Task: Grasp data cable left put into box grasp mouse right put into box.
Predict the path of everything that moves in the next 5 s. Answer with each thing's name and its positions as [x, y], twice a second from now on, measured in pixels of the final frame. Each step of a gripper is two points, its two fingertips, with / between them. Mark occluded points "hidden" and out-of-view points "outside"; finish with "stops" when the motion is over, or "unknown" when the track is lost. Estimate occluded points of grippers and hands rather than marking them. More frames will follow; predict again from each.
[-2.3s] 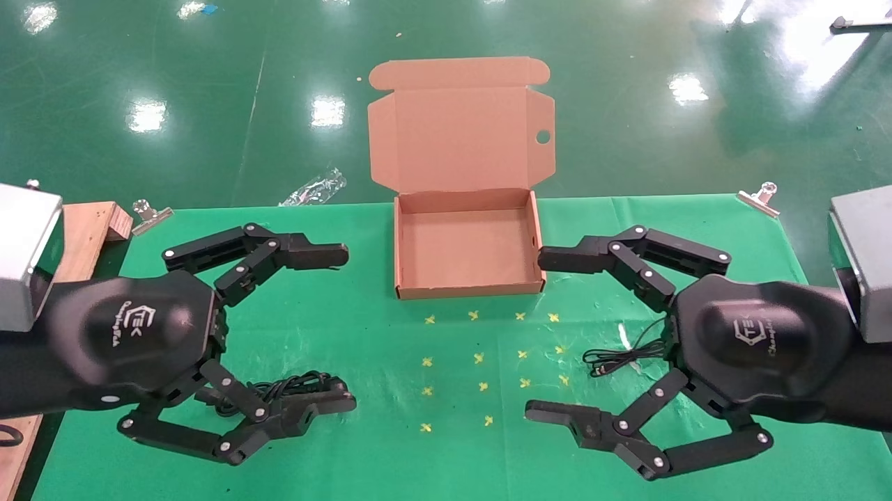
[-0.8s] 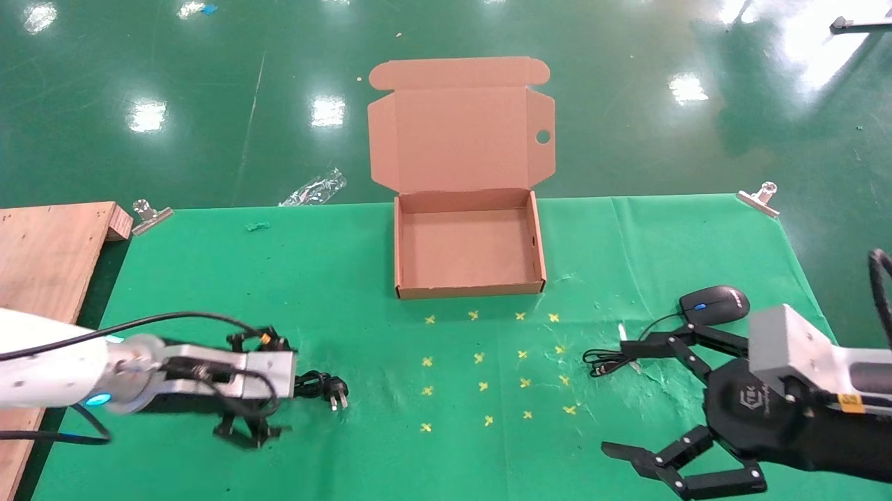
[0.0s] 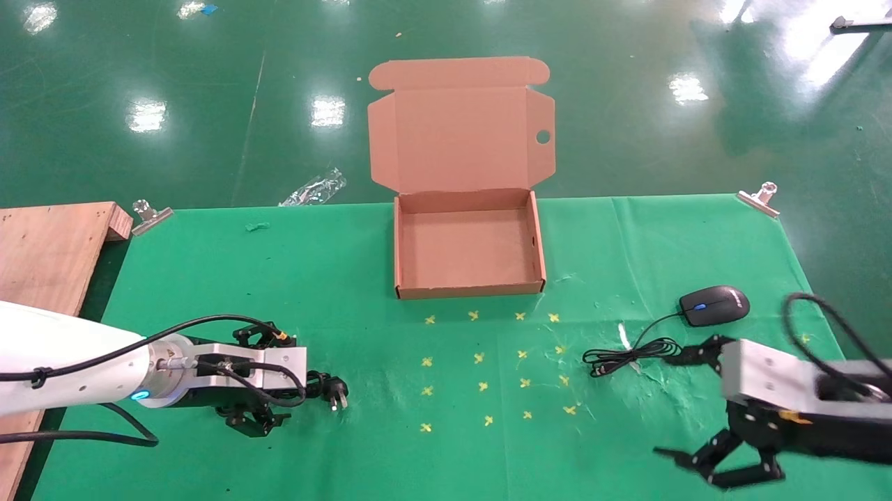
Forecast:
black bundled power cable: [275, 391] [275, 391] [275, 391] [275, 391] [275, 386] [290, 365] [454, 277] [483, 253] [472, 250] stops
black wired mouse: [712, 306] [712, 306] [712, 306] [712, 306] [712, 306] [714, 299] [702, 277] [680, 239] [628, 212] [485, 233] [460, 254]
robot's left gripper: [277, 413]/[284, 358] [277, 413]/[284, 358] [278, 413]/[285, 358] [279, 409]/[285, 361] [284, 399]/[287, 372] [301, 375]/[302, 363] [425, 278]/[425, 267] [469, 246]/[470, 235] [410, 223]/[408, 203] [342, 211]/[332, 174] [340, 218]/[327, 168]
robot's right gripper: [660, 432]/[667, 364] [648, 378]/[649, 322] [641, 375]/[641, 322] [640, 374]/[641, 325] [638, 366]/[638, 335] [641, 330]/[642, 320] [702, 238]/[703, 234] [751, 200]/[752, 195] [673, 145]/[674, 141] [506, 183]/[506, 179] [480, 218]/[480, 214]

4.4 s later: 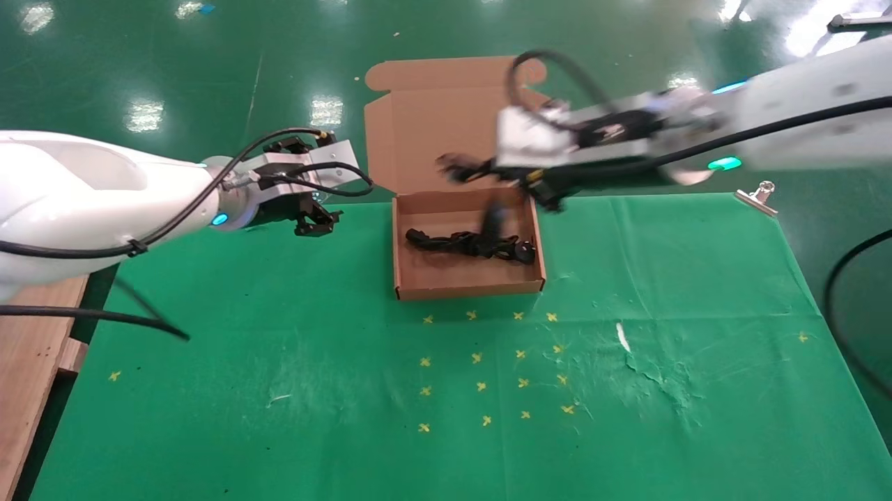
black wired mouse: [491, 228] [465, 250] [457, 260] stops
robot's left gripper: [343, 210]/[334, 175] [341, 217]/[327, 168] [341, 219]/[327, 167] [341, 219]/[327, 167] [341, 219]/[327, 167] [341, 219]/[327, 167] [341, 240]/[326, 189] [356, 314]/[339, 264] [381, 364]/[365, 307] [388, 384]/[376, 309] [340, 394]/[338, 279]
robot's right gripper: [528, 168]/[528, 164] [480, 217]/[480, 213] [480, 220]/[481, 211] [479, 242]/[482, 213] [478, 281]/[489, 226] [490, 310]/[506, 239] [521, 345]/[535, 254] [557, 383]/[564, 269] stops

